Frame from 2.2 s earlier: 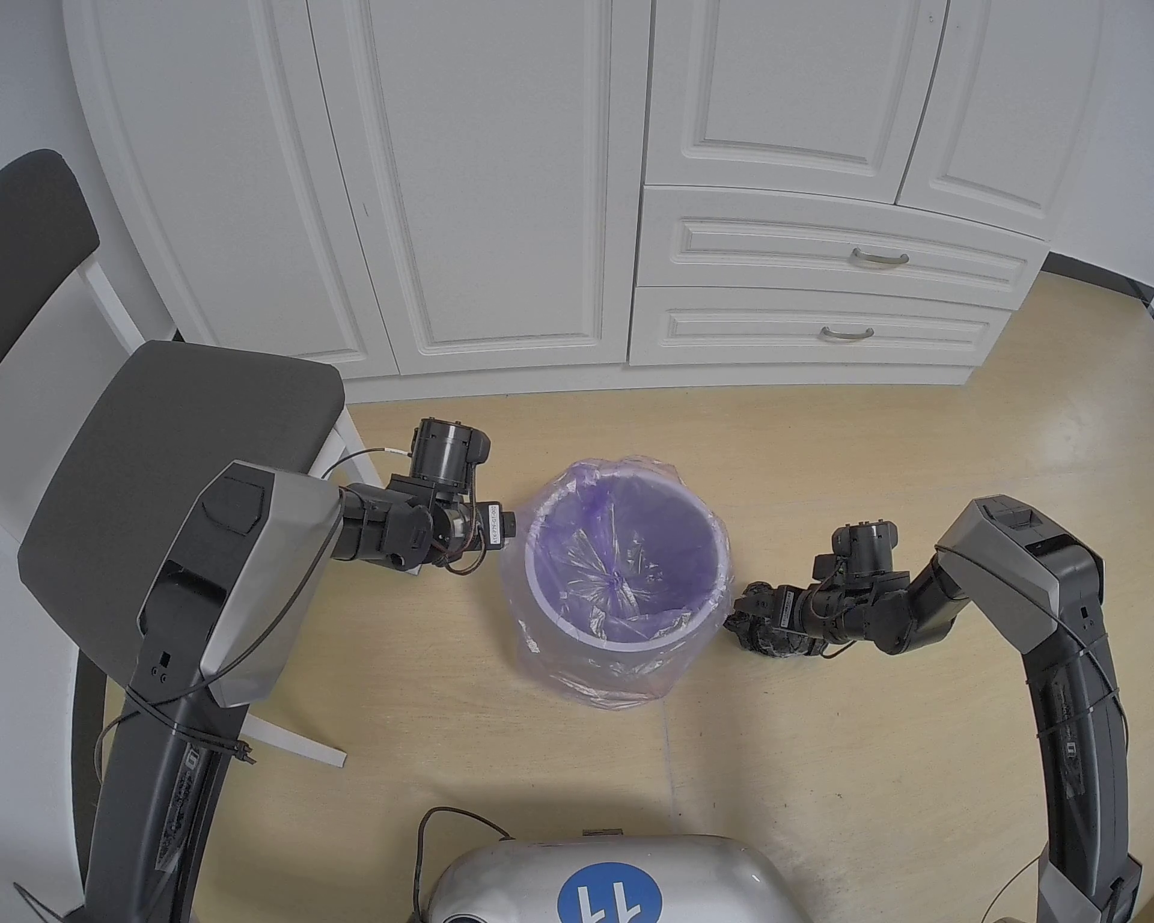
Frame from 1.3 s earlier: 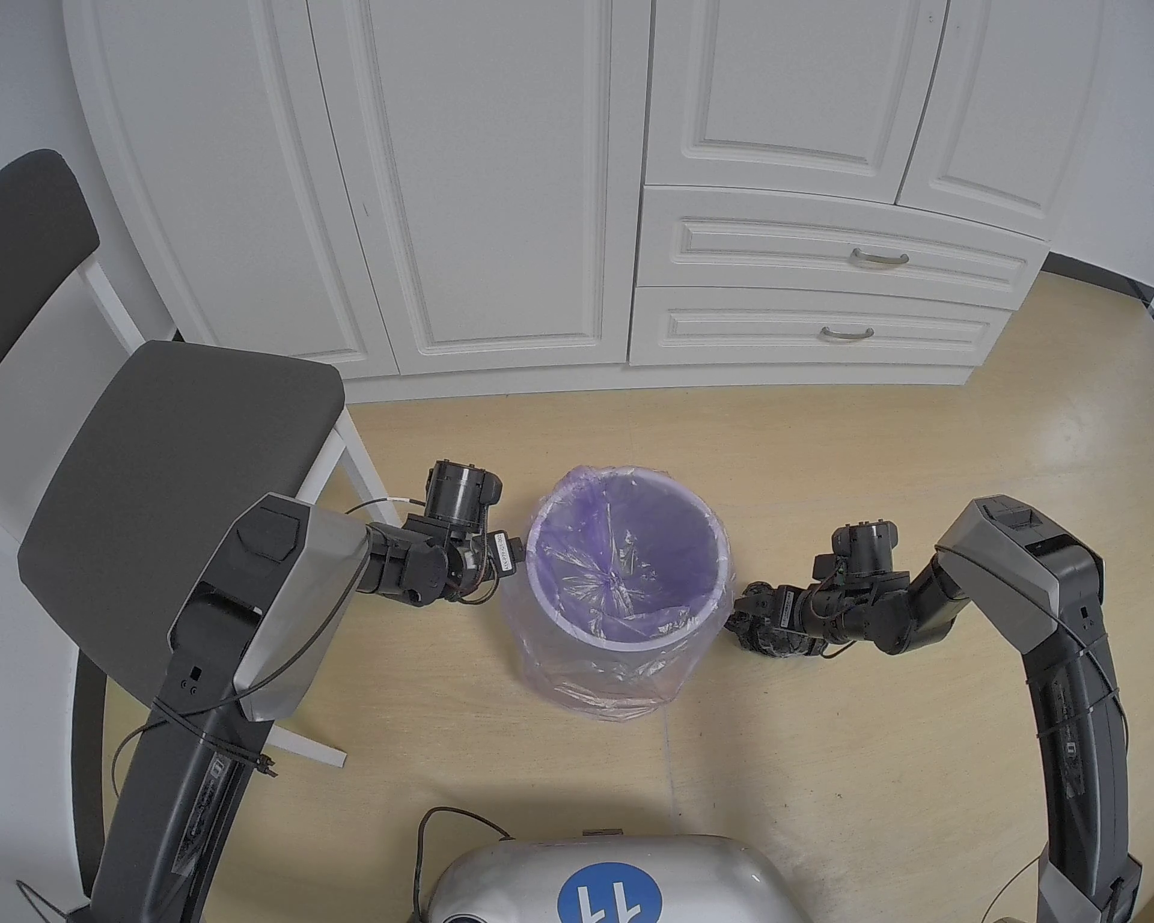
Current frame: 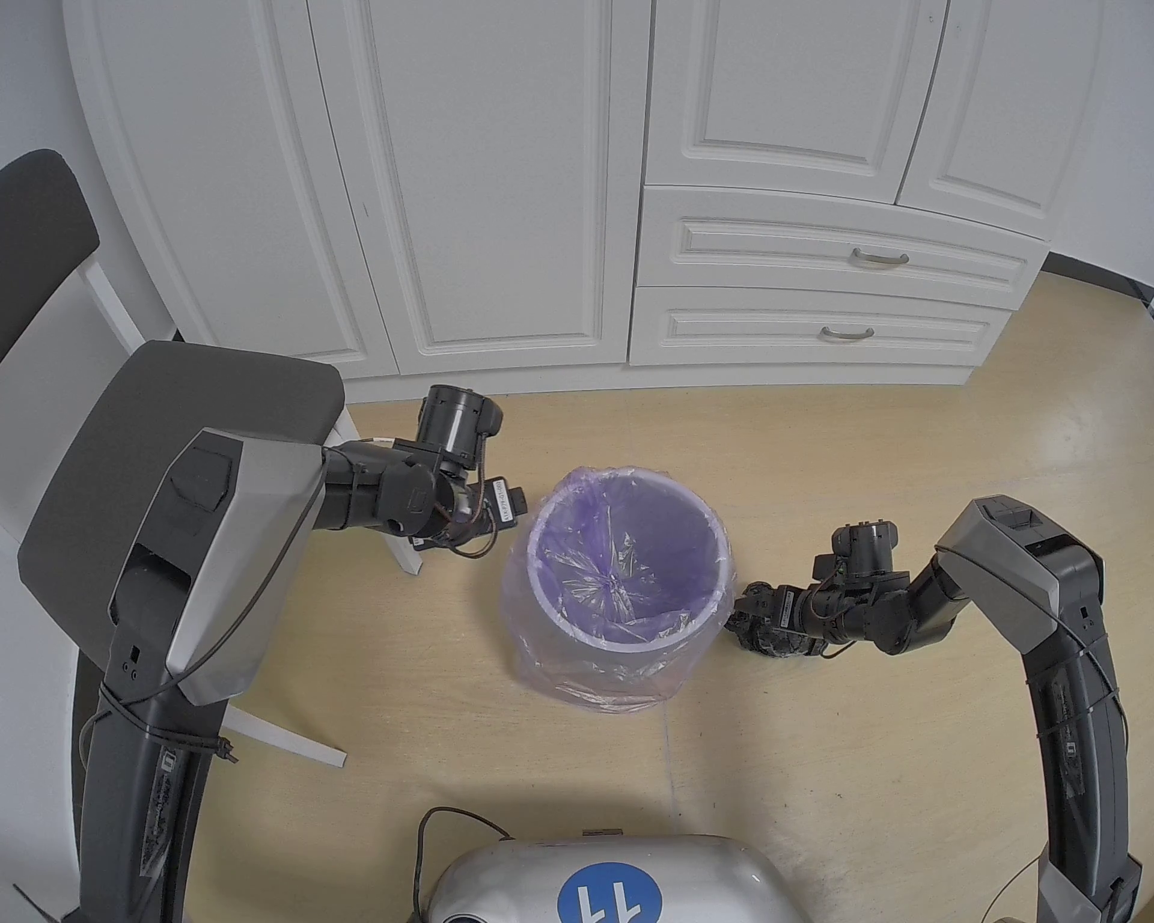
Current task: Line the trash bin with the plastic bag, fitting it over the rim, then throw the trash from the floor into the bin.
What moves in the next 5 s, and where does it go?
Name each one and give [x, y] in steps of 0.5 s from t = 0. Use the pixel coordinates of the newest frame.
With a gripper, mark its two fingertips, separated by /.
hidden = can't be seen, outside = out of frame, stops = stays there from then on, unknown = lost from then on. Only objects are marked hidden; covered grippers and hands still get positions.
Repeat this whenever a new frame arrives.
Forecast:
round white trash bin: [624, 571] [624, 571] [624, 571] [624, 571] [624, 571] [623, 573] [621, 582] [619, 594] stops
translucent purple plastic bag: [618, 588] [618, 588] [619, 588] [622, 589] [626, 588] [623, 589] [621, 598] [624, 609] stops
robot's left gripper: [440, 536]/[518, 516] [485, 570]/[566, 555] [480, 598]/[560, 583] [467, 620]/[548, 604] [492, 608]/[574, 592] [489, 649]/[571, 641] [455, 596]/[532, 584] [478, 586]/[556, 573] [487, 645]/[568, 639] [470, 634]/[549, 624] [503, 626]/[583, 618]

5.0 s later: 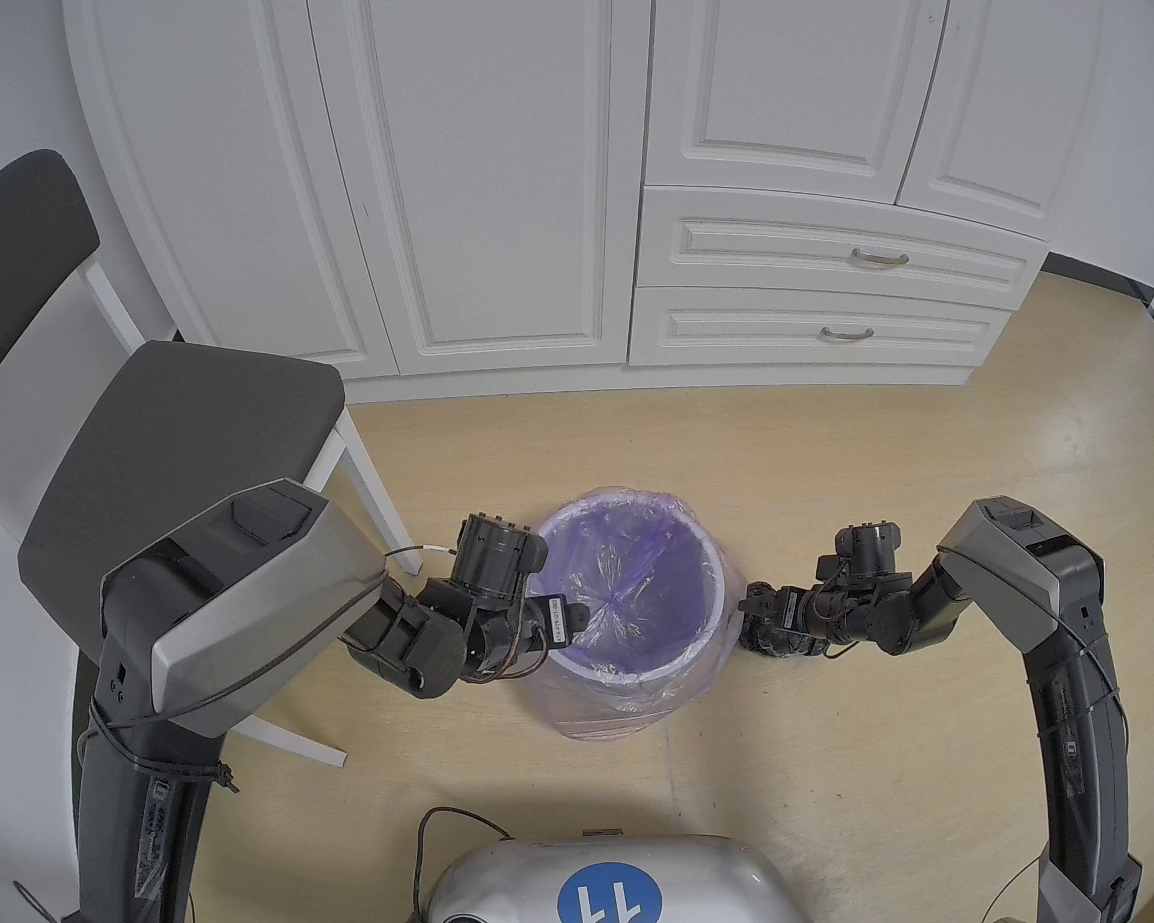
robot's left gripper: [503, 626]/[583, 618] [475, 652]/[554, 644] [471, 632]/[549, 616] [462, 618]/[543, 601] [458, 615]/[540, 598] [455, 610]/[538, 592] [430, 579]/[526, 568] [335, 591]/[443, 606] [157, 581]/[252, 607] [96, 536]/[187, 547] [94, 531]/[186, 544]
robot's right gripper: [742, 607]/[794, 618] [747, 579]/[798, 597] [703, 528]/[765, 549] [687, 584]/[763, 583] [723, 590]/[797, 581] [708, 572]/[784, 571] [739, 561]/[819, 568] [874, 555]/[960, 543] [998, 607]/[1076, 577] [947, 643]/[1020, 630] [885, 672]/[950, 681]

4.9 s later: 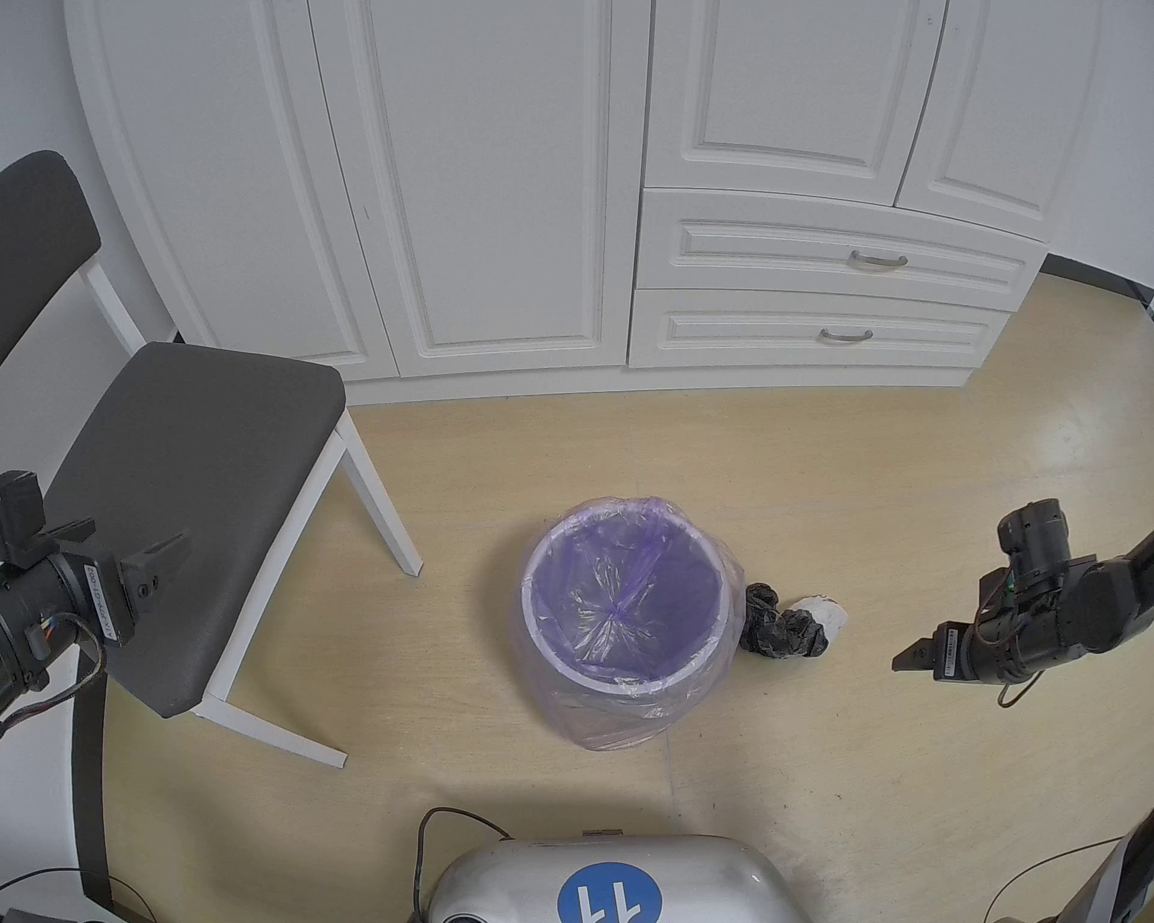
crumpled black plastic: [779, 626] [779, 626] [779, 626] [779, 626] [779, 626] [779, 626] [779, 626] [779, 626] [789, 618] [797, 609] [845, 524]
robot's left gripper: [95, 533]/[187, 544] [88, 532]/[181, 550] [84, 496]/[172, 507] [84, 489]/[171, 500] [111, 502]/[203, 526] [134, 516]/[228, 545] [136, 519]/[229, 548] [136, 519]/[230, 548] [134, 512]/[228, 540] [131, 503]/[225, 530] [102, 478]/[194, 503]
robot's right gripper: [899, 666]/[967, 671] [865, 695]/[921, 716] [860, 687]/[912, 709] [840, 603]/[891, 630] [803, 596]/[861, 617] [778, 631]/[838, 644] [775, 619]/[833, 633] [773, 625]/[832, 637] [813, 627]/[816, 628] [826, 618]/[829, 619] [875, 544]/[878, 546]

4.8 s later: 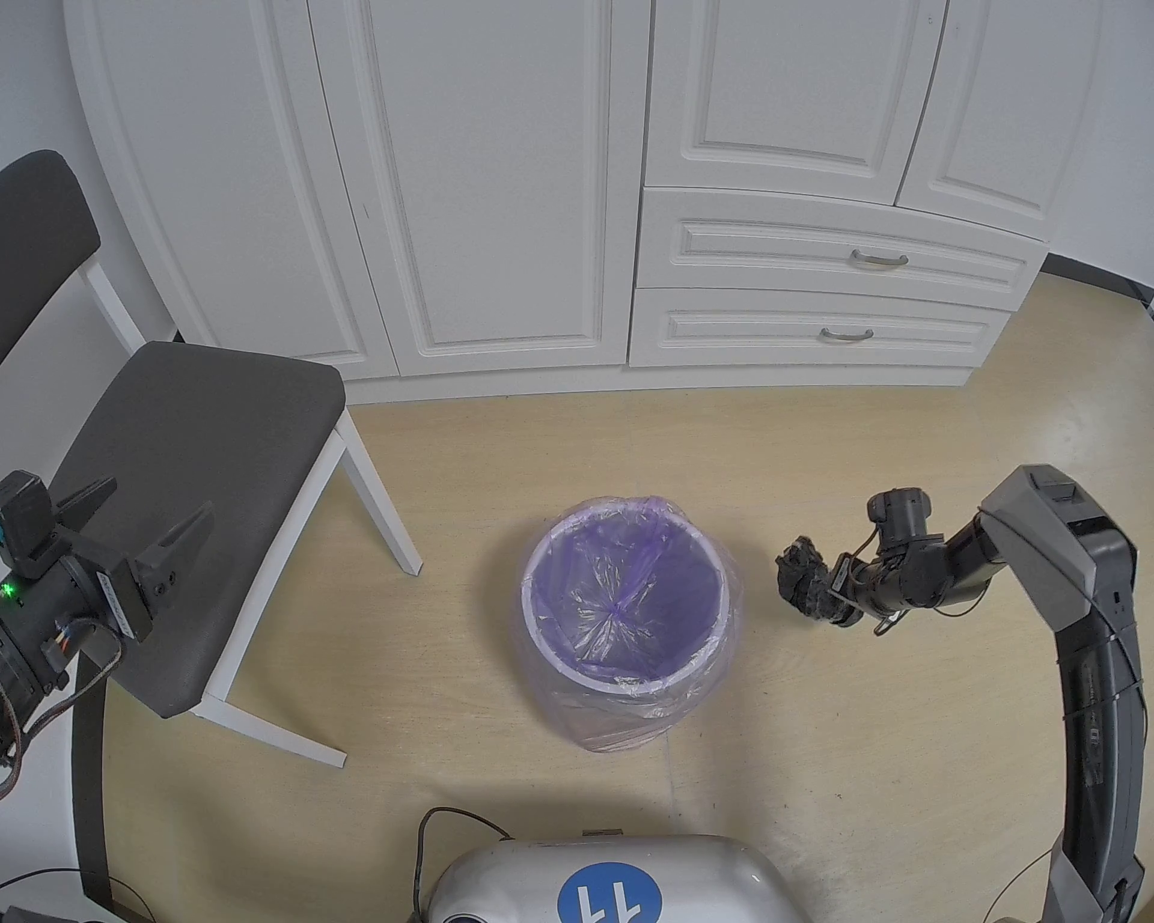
crumpled black plastic: [813, 586] [893, 431] [855, 379] [741, 456] [642, 529] [604, 579] [597, 591] [597, 604] [597, 616] [597, 629] [593, 637]
white wrapper: hidden hidden [920, 375] [812, 451] [727, 512] hidden hidden hidden hidden hidden [635, 631]
robot's left gripper: [117, 490]/[210, 517] [89, 469]/[181, 495] [75, 460]/[167, 490] [62, 451]/[153, 481] [58, 447]/[148, 477] [59, 449]/[149, 479] [67, 454]/[159, 490] [76, 460]/[171, 508] [78, 461]/[173, 509] stops
robot's right gripper: [842, 593]/[845, 595] [925, 448]/[928, 450] [906, 403]/[910, 405] [812, 434]/[818, 434] [677, 556]/[682, 557] [649, 591]/[652, 594] [628, 603]/[631, 606] [628, 622]/[631, 624] [628, 636]/[632, 638] [601, 626]/[657, 653] [598, 612]/[663, 645]

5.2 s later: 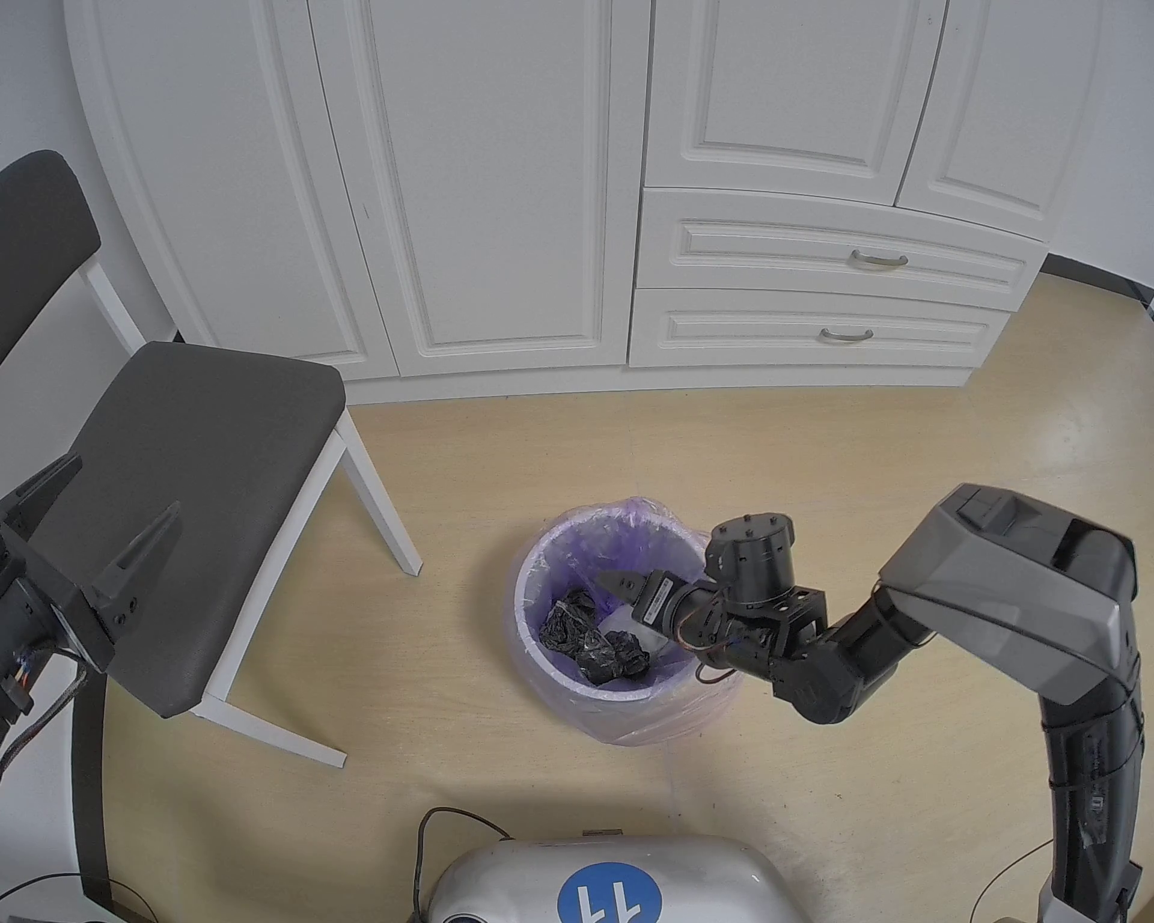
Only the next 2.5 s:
robot's left gripper: [82, 468]/[178, 517] [65, 467]/[160, 515] outside/[66, 508] outside outside [34, 769]/[113, 801]
robot's right gripper: [601, 580]/[666, 617] [695, 489]/[772, 518] [978, 418]/[1046, 433] outside outside [1073, 787]/[1137, 743]

